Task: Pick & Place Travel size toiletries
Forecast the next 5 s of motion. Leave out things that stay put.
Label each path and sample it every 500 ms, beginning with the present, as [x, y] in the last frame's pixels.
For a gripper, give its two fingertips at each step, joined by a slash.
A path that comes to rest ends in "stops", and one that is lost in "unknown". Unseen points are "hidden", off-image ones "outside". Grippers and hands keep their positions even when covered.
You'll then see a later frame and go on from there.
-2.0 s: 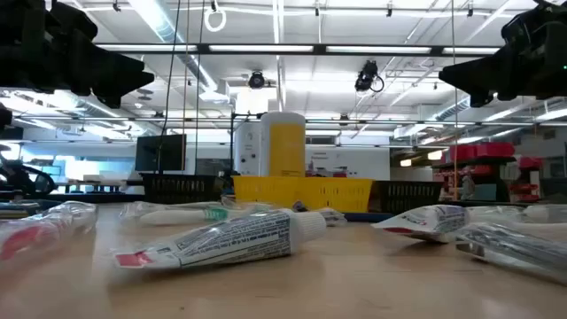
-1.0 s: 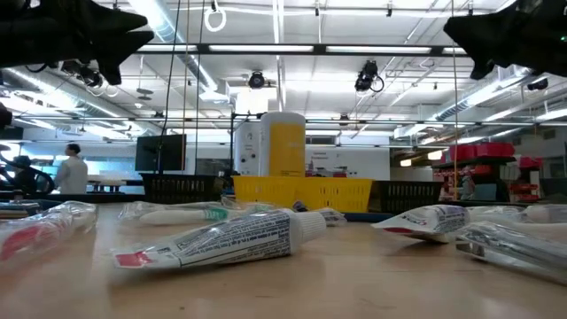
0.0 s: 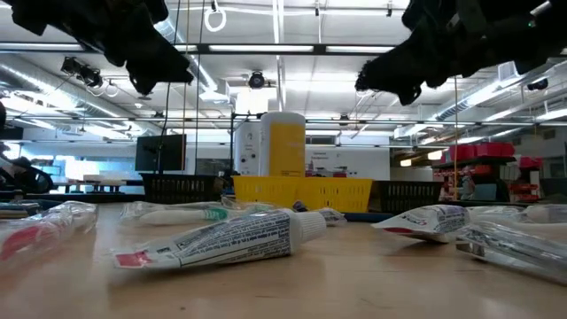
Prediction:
wrapped nail clipper: [177, 209] [177, 209] [176, 209] [173, 205] [183, 177] [194, 148] [190, 153] hidden hidden hidden hidden
robot's left gripper: [193, 81]/[189, 69] [165, 159]/[161, 152] [153, 206]/[154, 206] [146, 217]/[146, 218] [175, 178]/[175, 178] [180, 137]/[180, 139] [175, 157]/[178, 158] [169, 190]/[172, 193] [165, 190]/[170, 195] [180, 163]/[182, 169] [195, 84]/[198, 81]
robot's right gripper: [362, 74]/[358, 85] [357, 108]/[355, 115] [357, 108]/[355, 114] [357, 108]/[355, 114] [357, 108]/[355, 114] [357, 108]/[355, 114] [357, 108]/[355, 114] [359, 113]/[357, 118] stops

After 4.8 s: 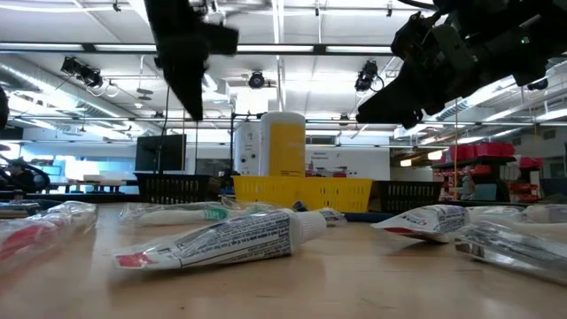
wrapped green and white toothbrush: [207, 214] [207, 214] [207, 214] [207, 214] [207, 214] [213, 214] [228, 191] [262, 125] [250, 160] [248, 173] [251, 182]
blue disposable razor: [345, 215] [345, 215] [345, 215] [345, 215] [345, 215] [345, 215] [414, 218] stops
robot's left gripper: [197, 119]/[198, 120] [195, 109]/[198, 102] [193, 171]/[196, 166] [197, 188]/[199, 182] [191, 219]/[192, 216] [189, 226]/[189, 226] [206, 196]/[207, 195] [248, 129]/[249, 128] [238, 156]/[240, 155] [241, 170]/[246, 168] [251, 165]/[259, 161]
robot's right gripper: [359, 113]/[357, 119] [359, 112]/[357, 118] [358, 112]/[356, 118] [362, 119]/[360, 127] [365, 123]/[362, 132] [365, 124]/[362, 131] [365, 124]/[362, 131] [365, 125]/[362, 132] [365, 126]/[363, 132] [369, 132]/[366, 138] [369, 133]/[366, 138]

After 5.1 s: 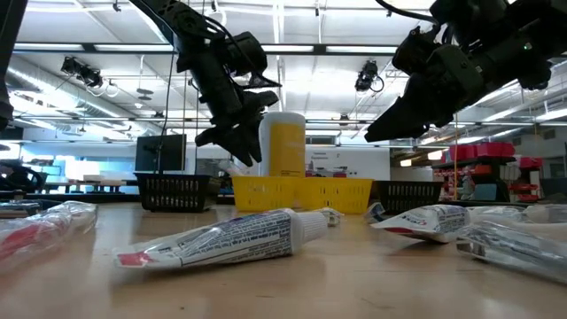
small white toothpaste tube: [432, 222] [432, 222] [432, 222] [432, 222] [432, 222] [431, 222] [424, 217] [417, 213] [339, 150] [320, 138] [336, 167]
robot's left gripper: [251, 165]/[259, 161] [243, 123]/[247, 118] [215, 80]/[214, 77] [196, 85]/[194, 80] [198, 99]/[195, 92] [203, 91]/[200, 84] stops
robot's right gripper: [369, 133]/[366, 138] [370, 134]/[367, 140] [371, 137]/[368, 142] [371, 133]/[367, 139] [403, 93]/[378, 114] [445, 170]/[407, 184] [457, 231]/[418, 229] [445, 224]/[427, 224] [329, 142]/[326, 142] [327, 145]/[333, 145] [333, 163]/[339, 165]

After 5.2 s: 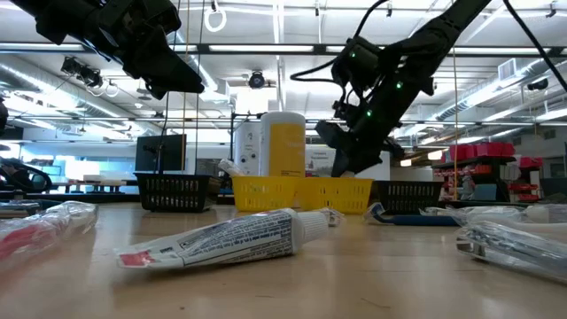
robot's right gripper: [335, 178]/[341, 178] [333, 184]/[340, 184] [328, 182]/[339, 181] [324, 180]/[336, 178] [310, 147]/[317, 150] [335, 135]/[331, 143] [424, 165]/[417, 173] [424, 191]/[418, 191] [400, 221]/[395, 219] [395, 192]/[385, 193] [443, 223]/[410, 218]

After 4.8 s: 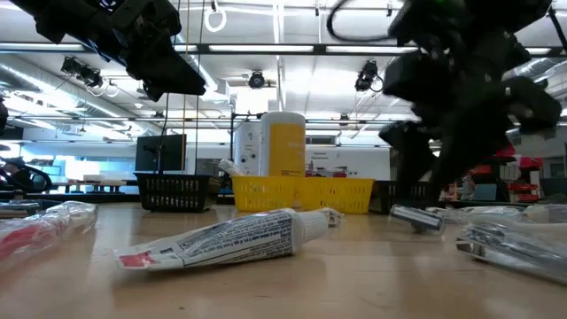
blue disposable razor: [418, 220] [418, 220] [390, 199] [382, 188] [387, 185] hidden hidden hidden hidden hidden hidden
robot's right gripper: [430, 196]/[401, 196] [439, 232]/[415, 228] [410, 222]/[404, 221] [374, 148]/[374, 148] [390, 164]/[393, 164] [393, 197]/[396, 196] [391, 205]/[397, 203] [356, 158]/[365, 159] [319, 92]/[316, 99] [325, 101]/[318, 108] [456, 187]/[435, 186]

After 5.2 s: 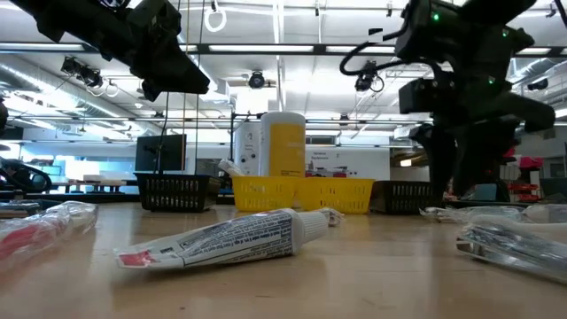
wrapped nail clipper: [447, 214] [447, 214] [390, 172] [309, 75] [279, 73] [264, 71] [257, 63] [255, 62] hidden hidden hidden
robot's left gripper: [208, 91]/[209, 85] [208, 91]/[209, 85] [208, 92]/[210, 85] [237, 86]/[239, 78] [264, 75]/[263, 62] [263, 81]/[262, 62] [264, 79]/[263, 62] [264, 67]/[264, 62] [248, 108]/[249, 104] [181, 159]/[184, 158] [167, 193]/[171, 193]
robot's right gripper: [457, 196]/[437, 194] [450, 223]/[437, 220] [367, 162]/[365, 163] [294, 46]/[294, 50] [270, 68]/[271, 72] [253, 56]/[255, 61] [248, 48]/[249, 53] [247, 47]/[248, 52] [253, 97]/[260, 108] [263, 124]/[273, 134] [265, 128]/[274, 136]

